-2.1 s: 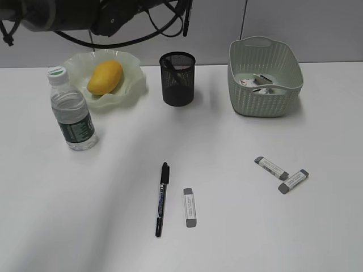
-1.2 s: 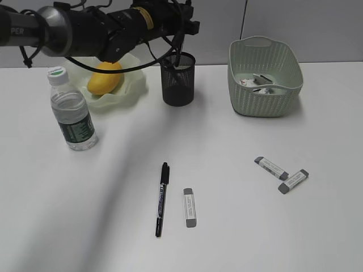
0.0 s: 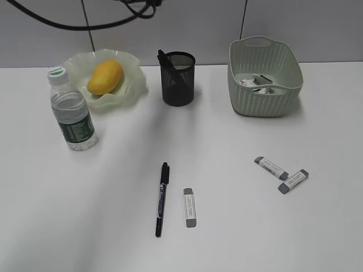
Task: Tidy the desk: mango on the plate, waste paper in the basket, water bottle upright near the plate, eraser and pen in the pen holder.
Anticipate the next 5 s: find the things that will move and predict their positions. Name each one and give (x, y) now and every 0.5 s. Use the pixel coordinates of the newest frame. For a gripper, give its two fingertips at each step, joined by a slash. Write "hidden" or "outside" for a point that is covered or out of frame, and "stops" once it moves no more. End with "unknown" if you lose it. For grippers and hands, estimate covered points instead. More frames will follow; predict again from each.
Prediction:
robot's right gripper: outside outside outside outside (333, 100)/(359, 103) (195, 102)/(218, 103) (148, 126)/(170, 125) (151, 154)/(171, 153) (148, 164)/(168, 163) (154, 169)/(173, 168) (157, 167)/(174, 166)

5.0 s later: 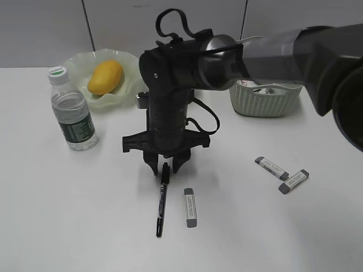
black marker pen: (162, 199) (164, 178) (157, 127) (169, 37) (180, 16) (179, 58) (180, 65) (180, 69) stops
robot's right gripper: (157, 168)/(174, 167) (165, 170)/(172, 169) (149, 93)/(157, 93) outside outside (180, 1)/(187, 1) (180, 5)/(186, 6) (173, 14)/(191, 13) (172, 4)/(192, 4) outside (262, 30)/(284, 24)

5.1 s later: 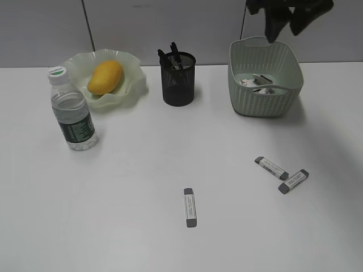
robot's left gripper: outside outside outside outside (28, 143)/(61, 145) (133, 168)/(165, 169) (152, 181)/(182, 181) (164, 200)/(193, 196) (173, 197)/(200, 194) (172, 195)/(197, 193) (179, 196)/(201, 194)
robot's right gripper: (270, 36)/(293, 30) (319, 16)/(350, 11) outside outside outside outside stops

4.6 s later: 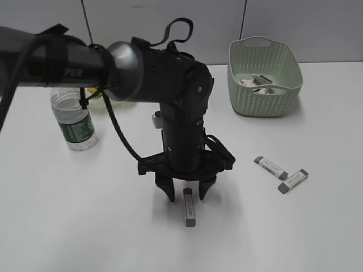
grey eraser with white sleeve: (190, 207) (190, 207) (190, 207) (190, 207) (188, 208) (194, 155) (201, 91) (205, 56) hidden hidden hidden
robot's left gripper: (175, 196)/(199, 195) (182, 194)/(202, 193) (176, 193)/(195, 193) (181, 190)/(197, 190) (177, 196)/(193, 196) (181, 193)/(189, 193) (185, 79)/(194, 80) (203, 3)/(211, 4) (188, 11)/(195, 12) (184, 39)/(190, 40) (184, 44)/(191, 46)

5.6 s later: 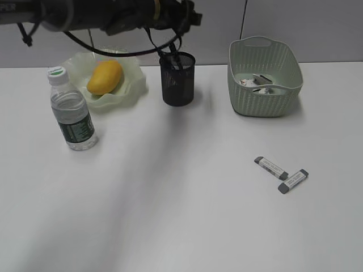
robot's left gripper: (168, 14)/(192, 18) outside (0, 2)/(29, 8) outside outside outside stops
robot's right gripper: outside outside outside outside (330, 123)/(361, 134) (302, 137)/(329, 149) (292, 158)/(318, 171) (285, 148)/(309, 156) (260, 155)/(276, 146) (261, 166)/(274, 154) (261, 173)/(274, 163)

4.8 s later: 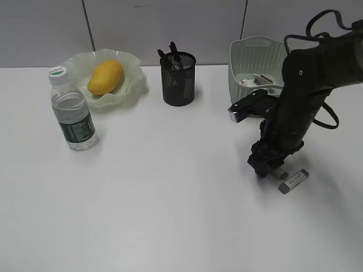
grey eraser with white sleeve: (272, 168) (267, 161) (247, 98) (216, 67) (185, 66) hidden hidden hidden hidden hidden hidden
robot's right gripper: (261, 171)/(274, 160) (264, 170)/(270, 165) (243, 106)/(250, 104) (192, 26)/(199, 22) (171, 25)/(178, 22) (174, 54)/(182, 51) (167, 36)/(185, 28) (179, 25)/(196, 16) (260, 90)/(276, 77) (345, 95)/outside outside

